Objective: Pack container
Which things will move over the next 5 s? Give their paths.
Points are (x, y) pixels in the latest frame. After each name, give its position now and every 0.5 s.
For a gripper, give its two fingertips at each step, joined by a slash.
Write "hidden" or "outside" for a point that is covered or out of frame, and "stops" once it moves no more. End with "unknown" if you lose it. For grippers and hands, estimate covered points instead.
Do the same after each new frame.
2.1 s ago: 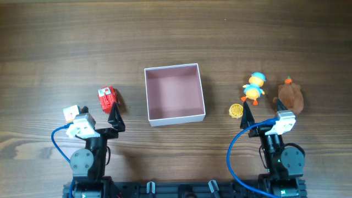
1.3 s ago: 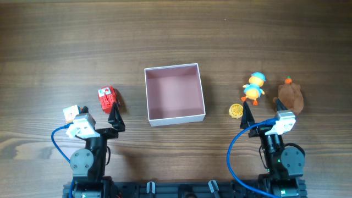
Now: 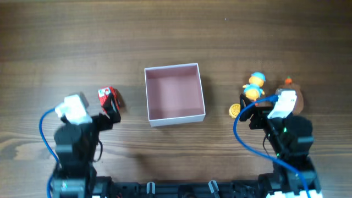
red toy truck: (108, 100) (108, 100) (110, 99) (134, 90) (158, 81) (166, 80) (156, 88) stops
multicolored puzzle cube: hidden (73, 114) (73, 114) (73, 114) (73, 114) (73, 114) hidden hidden (75, 115) (77, 114) (82, 99)
robot's left gripper: (83, 100)/(111, 95) (89, 92)/(117, 84) (104, 105)/(123, 99) (107, 103)/(120, 99) (115, 74)/(126, 72) (162, 90)/(173, 90) (146, 87)/(165, 85) (69, 92)/(95, 71) (58, 116)/(81, 100) (70, 120)/(86, 110) (76, 114)/(85, 108)

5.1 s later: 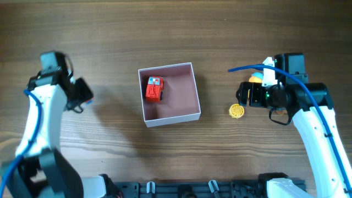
multicolored puzzle cube: (83, 96) (158, 68) hidden hidden hidden hidden (163, 84) stops
robot's left gripper: (78, 102)/(89, 96) (177, 88)/(188, 89) (161, 82)/(173, 81) (163, 78)/(179, 77) (185, 80)/(189, 80) (175, 77)/(181, 77) (112, 75)/(137, 66) (79, 86)/(103, 67) stops
robot's right gripper: (238, 94)/(265, 96) (238, 94)/(265, 96) (238, 95)/(265, 97) (238, 95)/(265, 97) (238, 95)/(265, 97) (238, 95)/(265, 97) (241, 87)/(262, 86) (228, 108)/(251, 110) (229, 109)/(247, 111) (231, 110)/(243, 112) (173, 71)/(184, 65)

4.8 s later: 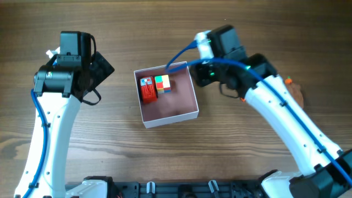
white box with pink interior: (166, 95) (169, 95) (171, 95) (173, 94) (174, 94) (175, 94) (175, 94) (175, 94) (171, 96) (168, 97) (168, 97)
red toy truck: (148, 90) (151, 89) (153, 89) (155, 89) (156, 90) (157, 90) (157, 91) (157, 91) (154, 90) stops
multicolored puzzle cube: (163, 84) (165, 84) (168, 83) (169, 83) (170, 83) (170, 83) (171, 83) (171, 83) (169, 85) stops
small round yellow toy: hidden hidden (188, 91) hidden hidden hidden (188, 84) (188, 84) (185, 89) (185, 93) (186, 96)
robot's right gripper: (189, 70)/(202, 64) (171, 82)/(183, 75) (181, 75)/(193, 69) (191, 93)/(191, 93) (190, 87)/(191, 87) (188, 76)/(190, 75) (210, 62)/(218, 61) (218, 101)/(223, 101) (202, 111)/(207, 110) (205, 93)/(214, 92) (251, 67)/(275, 74)

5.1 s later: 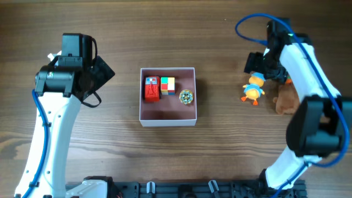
toy duck with blue cap: (254, 89) (253, 89) (213, 73) (193, 74) (187, 84) (185, 87) (185, 87) (185, 87) (185, 87) (185, 87) hidden
brown plush animal with orange: (289, 97) (289, 97) (289, 97) (289, 97) (289, 97) (289, 97) (289, 97) (289, 99) (232, 82) (188, 85) (165, 107)
robot's right gripper: (248, 72)/(272, 78) (250, 87)/(255, 88) (219, 61)/(220, 61) (182, 85)/(183, 85) (175, 80)/(192, 82) (208, 51)/(238, 55) (291, 86)/(318, 99) (286, 97)/(295, 101) (270, 73)/(275, 74) (181, 87)/(184, 81) (163, 109)/(166, 98)

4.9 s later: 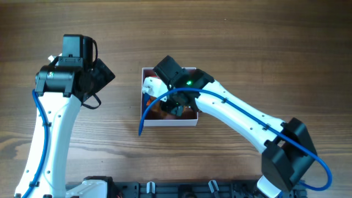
robot's left gripper: (80, 95)/(104, 75) (80, 95)/(104, 76) (80, 95)/(104, 76) (79, 92)/(104, 75) (79, 71)/(110, 65) (81, 103)/(116, 104) (78, 123)/(112, 121) (78, 123)/(112, 122) (78, 123)/(112, 122) (78, 123)/(112, 122) (72, 128)/(106, 123)
robot's right gripper: (163, 106)/(165, 99) (162, 112)/(167, 95) (167, 109)/(167, 109) (165, 82)/(169, 77) (244, 35)/(275, 41) (274, 76)/(303, 90) (267, 104)/(289, 121) (269, 107)/(289, 125) (264, 95)/(293, 97) (250, 101)/(278, 100) (250, 101)/(278, 100)

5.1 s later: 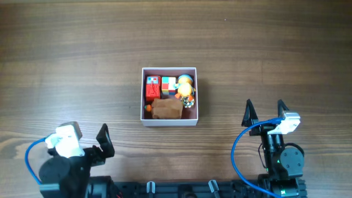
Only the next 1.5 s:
robot's left gripper: (74, 130)/(106, 125) (87, 103)/(116, 103) (90, 105)/(118, 105) (90, 105)/(118, 105)

